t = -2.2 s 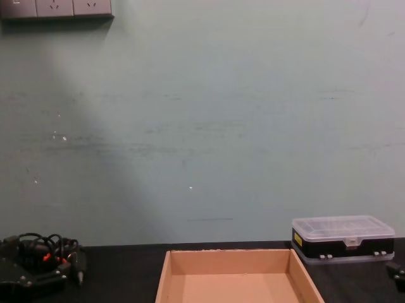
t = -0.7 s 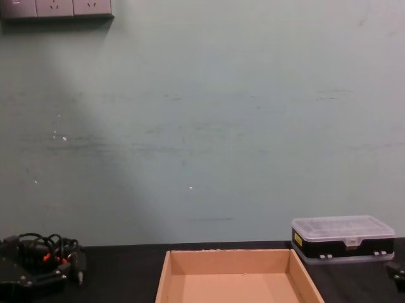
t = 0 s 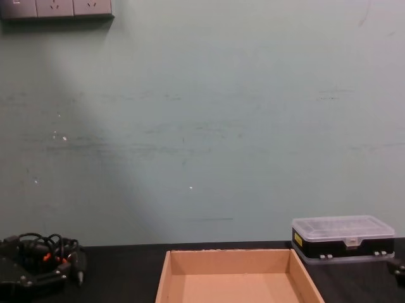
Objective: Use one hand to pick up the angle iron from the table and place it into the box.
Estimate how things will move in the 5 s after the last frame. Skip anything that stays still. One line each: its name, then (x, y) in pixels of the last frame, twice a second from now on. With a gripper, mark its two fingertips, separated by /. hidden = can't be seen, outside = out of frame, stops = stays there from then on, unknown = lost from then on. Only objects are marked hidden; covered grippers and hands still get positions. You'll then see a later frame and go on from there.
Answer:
robot's right gripper: (392, 265)/outside (387, 281)/outside outside outside outside outside outside outside outside outside outside

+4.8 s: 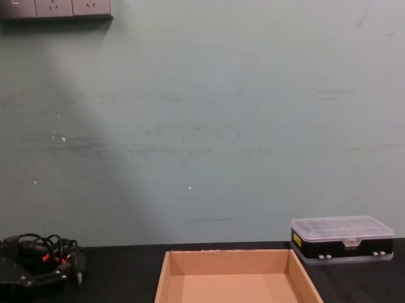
silver angle iron bracket: hidden hidden (332, 245) (272, 237) (242, 249) (239, 268) (237, 287) stops
robot's right gripper: outside outside (314, 243)/(320, 238) (254, 236)/(260, 231) (229, 252)/(236, 248) (227, 273)/(233, 269) (224, 273)/(234, 265) (215, 279)/(241, 260) (210, 270)/(244, 246) (229, 231)/(264, 210) outside/(308, 274)

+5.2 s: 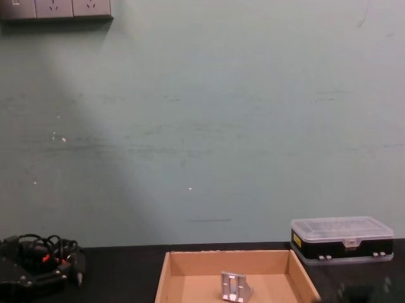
silver angle iron bracket: hidden hidden hidden hidden hidden hidden hidden hidden hidden (290, 270) (278, 249)
robot's right gripper: outside outside outside outside outside outside outside outside outside (286, 261)/(289, 257) (270, 247)/(273, 244)

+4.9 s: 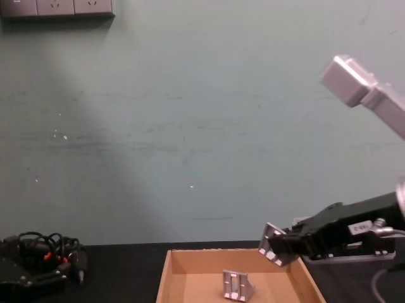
silver angle iron bracket: (278, 246) (276, 264) (273, 283) (273, 293) (273, 300) (273, 300) (273, 300) hidden (273, 300) stops
robot's right gripper: (273, 245)/(277, 241) (266, 266)/(270, 262) (265, 285)/(269, 281) (263, 291)/(267, 287) (256, 296)/(269, 282) (248, 298)/(275, 273) (229, 268)/(257, 239) outside outside outside outside

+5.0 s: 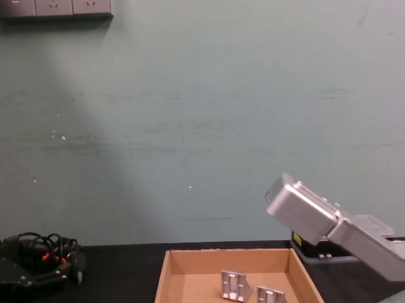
silver angle iron bracket: hidden hidden hidden hidden hidden hidden hidden (220, 271) (218, 281) (216, 293) hidden
robot's right gripper: outside outside outside outside outside outside (186, 299)/(197, 277) (191, 271)/(205, 256) (194, 289)/(208, 273) (192, 300)/(207, 285) (190, 302)/(209, 281)

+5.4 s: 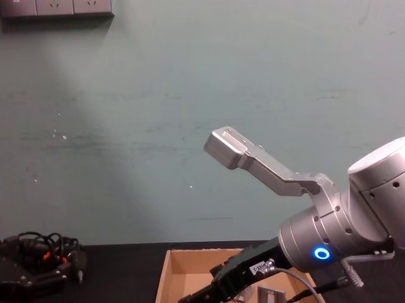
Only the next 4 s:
robot's right gripper: outside/(213, 276) (177, 276)/(208, 248) (234, 241)/(268, 211) (255, 253)/(293, 221) stops

